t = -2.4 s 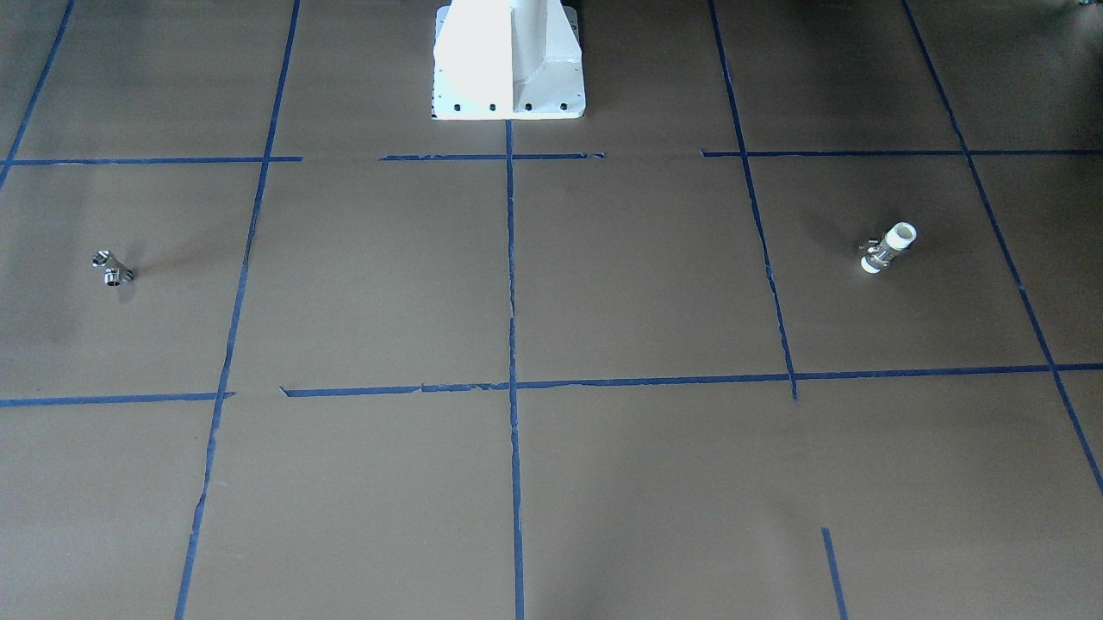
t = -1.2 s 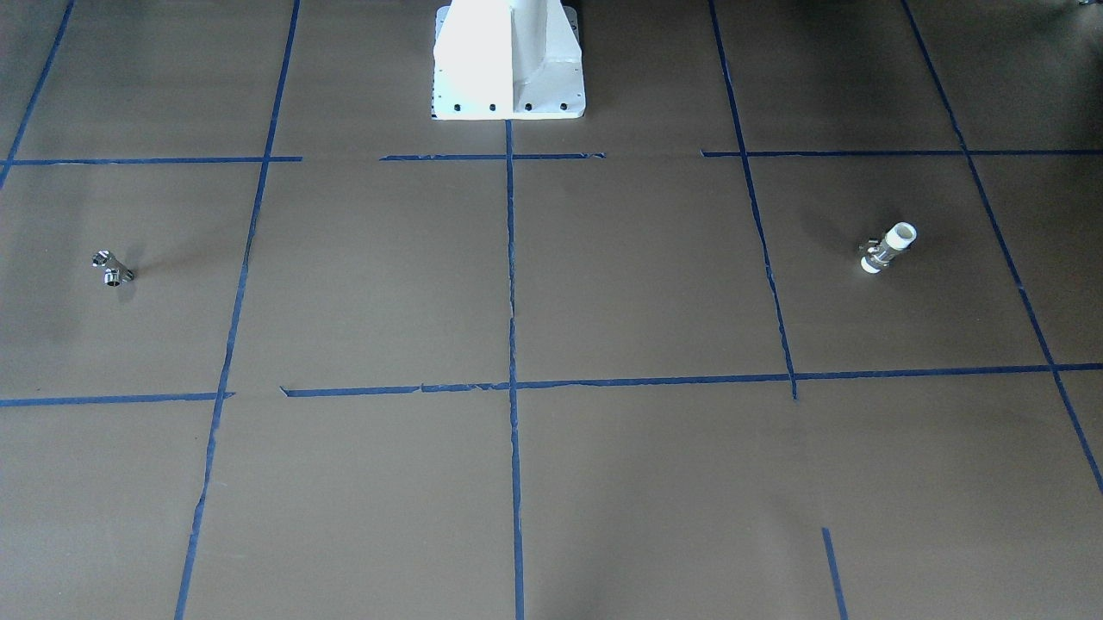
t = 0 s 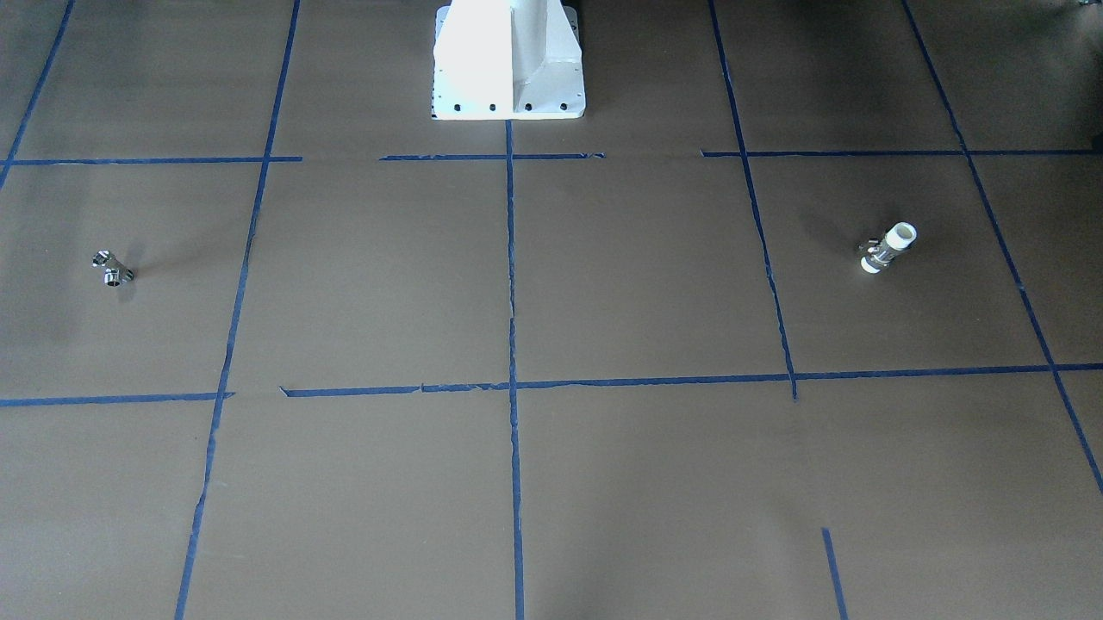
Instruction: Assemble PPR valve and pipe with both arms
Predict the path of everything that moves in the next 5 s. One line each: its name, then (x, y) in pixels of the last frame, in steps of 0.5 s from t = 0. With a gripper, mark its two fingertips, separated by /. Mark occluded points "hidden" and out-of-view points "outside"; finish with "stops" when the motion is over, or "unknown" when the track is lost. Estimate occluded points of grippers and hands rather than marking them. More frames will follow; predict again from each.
white PPR valve: (888, 248) (888, 248) (888, 248) (888, 248) (888, 248) (886, 249) (883, 250) (793, 235) (701, 228) (612, 244) (524, 261)
robot's left gripper: outside/(1078, 151) (1054, 189)/(998, 179) (974, 208)/(920, 205) (934, 222)/(880, 223) (925, 231)/(873, 232) (911, 235)/(883, 235) (904, 234)/(882, 234) (857, 224)/(834, 222) (701, 207)/(677, 205) (583, 226)/(559, 225) (535, 247)/(510, 247)

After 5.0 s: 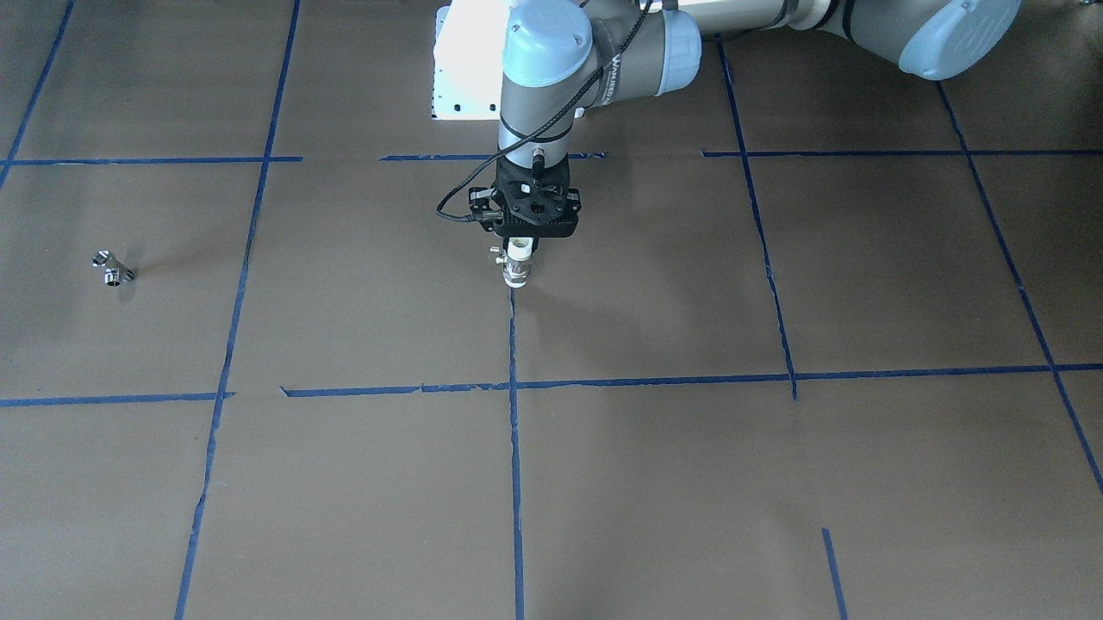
robot's left gripper: (533, 247)/(509, 246) (528, 244)/(504, 244) (527, 243)/(504, 244) (527, 242)/(503, 242) (539, 237)/(485, 236) (537, 221)/(479, 218) (566, 207)/(507, 202) (595, 203)/(537, 199) stops
robot's right gripper: outside outside outside outside outside outside (10, 226)/outside (100, 243)/(37, 254) (134, 259)/(72, 270) (138, 262)/(80, 271) (133, 264)/(92, 270)

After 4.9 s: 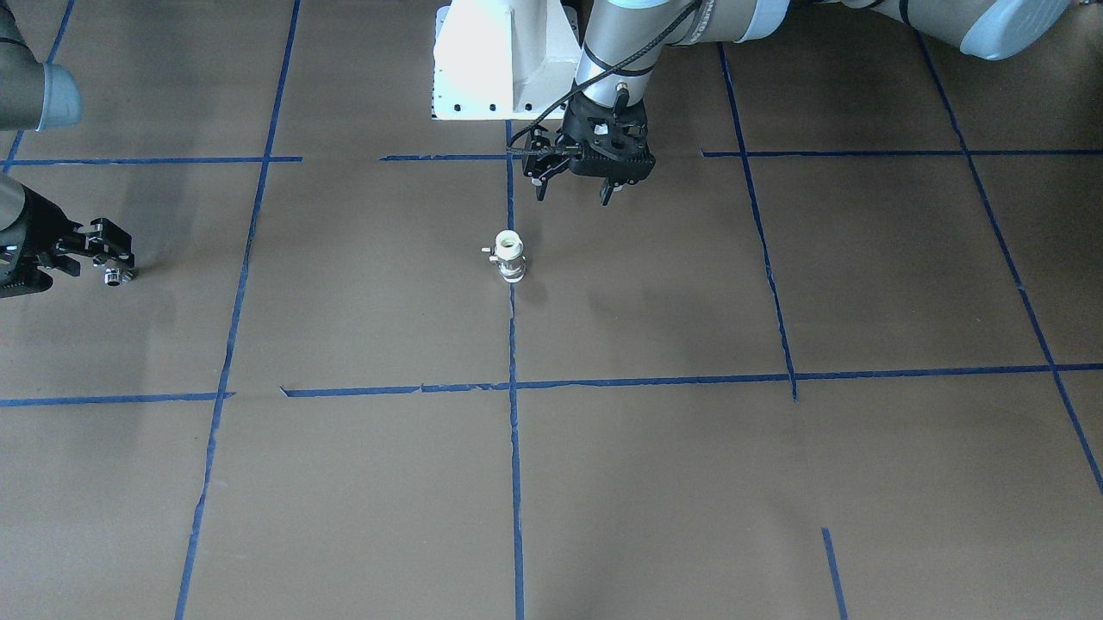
small metal pipe fitting: (112, 269) (112, 269) (177, 262) (276, 253) (378, 244) (489, 238) (497, 236) (501, 234) stops
robot's left gripper: (600, 203)/(542, 199) (604, 203)/(546, 200) (605, 203)/(547, 199) (628, 189)/(570, 185) (644, 186)/(587, 183) stops
robot's right gripper: (136, 263)/(86, 271) (127, 264)/(100, 269) (130, 264)/(110, 267) (205, 258)/(185, 260) (407, 242)/(388, 241) (505, 236)/(484, 234) (514, 231)/(494, 228) (516, 231)/(496, 229) (517, 228)/(498, 226) (517, 228)/(498, 226) (526, 229)/(489, 224)

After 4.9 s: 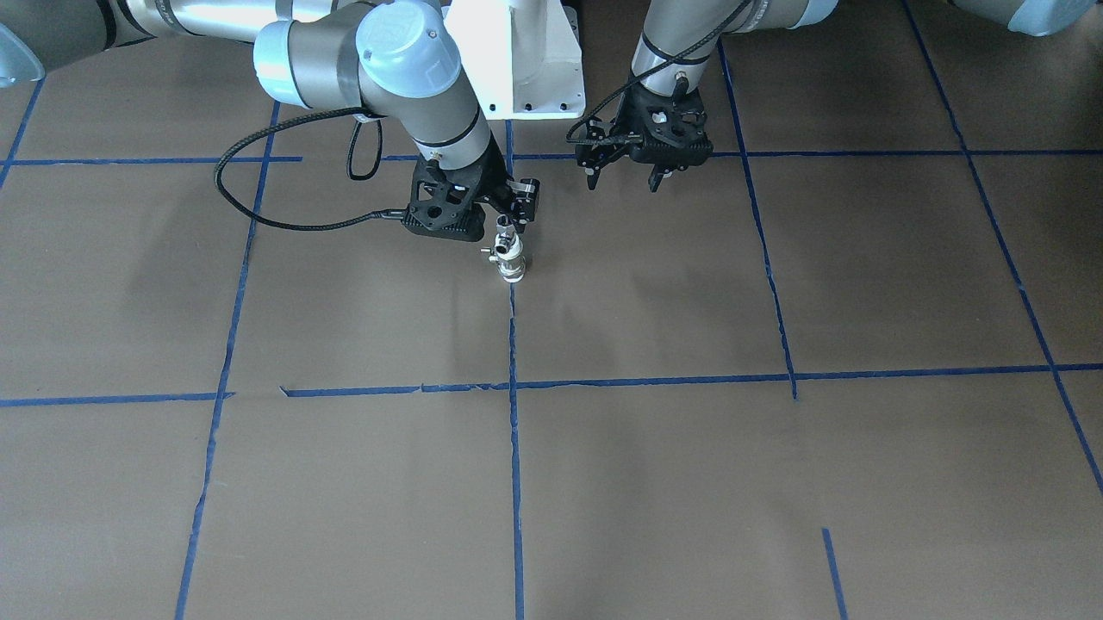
robot's left gripper: (649, 190)/(593, 188) (649, 190)/(593, 188) (651, 189)/(594, 186) (676, 194)/(614, 192) (781, 218)/(716, 213) (968, 224)/(897, 211) outside/(1050, 185) outside outside stops
robot's right gripper: (524, 229)/(491, 224) (529, 227)/(488, 222) (510, 209)/(454, 205) (357, 194)/(297, 189) (146, 218)/(76, 217) outside outside outside outside outside outside

